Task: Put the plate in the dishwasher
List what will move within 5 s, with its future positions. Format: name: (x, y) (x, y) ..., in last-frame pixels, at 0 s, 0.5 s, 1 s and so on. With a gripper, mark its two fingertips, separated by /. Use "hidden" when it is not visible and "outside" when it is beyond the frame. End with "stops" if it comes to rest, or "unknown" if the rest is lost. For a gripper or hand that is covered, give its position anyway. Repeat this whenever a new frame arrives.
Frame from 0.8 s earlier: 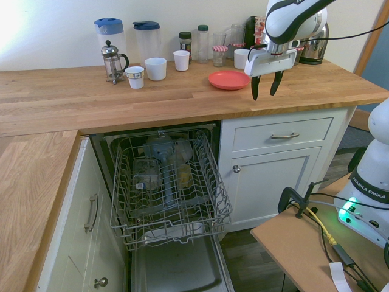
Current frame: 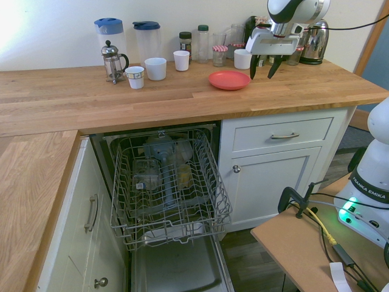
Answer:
red plate: (229, 80) (229, 80) (229, 80) (229, 80) (229, 80) (227, 80) (220, 72) (200, 62) (176, 77) (167, 94) (158, 112)
robot gripper: (252, 80)/(269, 78) (245, 79)/(261, 81) (238, 78)/(254, 83) (235, 77)/(250, 84) (237, 79)/(248, 83) (241, 82)/(245, 83) (236, 71)/(238, 71) (216, 54)/(218, 53) (188, 59)/(190, 57) (172, 77)/(173, 75) (157, 97)/(157, 94)

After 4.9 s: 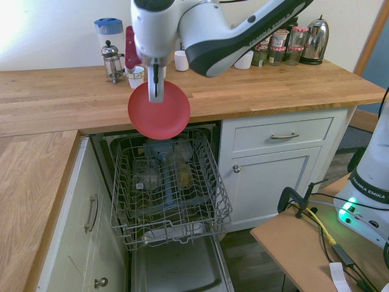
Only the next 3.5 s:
red plate: (159, 109) (151, 131) (143, 153) (140, 174) (145, 185) (147, 191) (150, 200) (151, 205)
robot gripper: (158, 93)/(158, 90) (149, 120)/(148, 116) (139, 147)/(139, 143) (136, 171)/(135, 167) (137, 185)/(137, 181) (138, 191)/(138, 187) (141, 196)/(140, 193) (142, 200)/(142, 196)

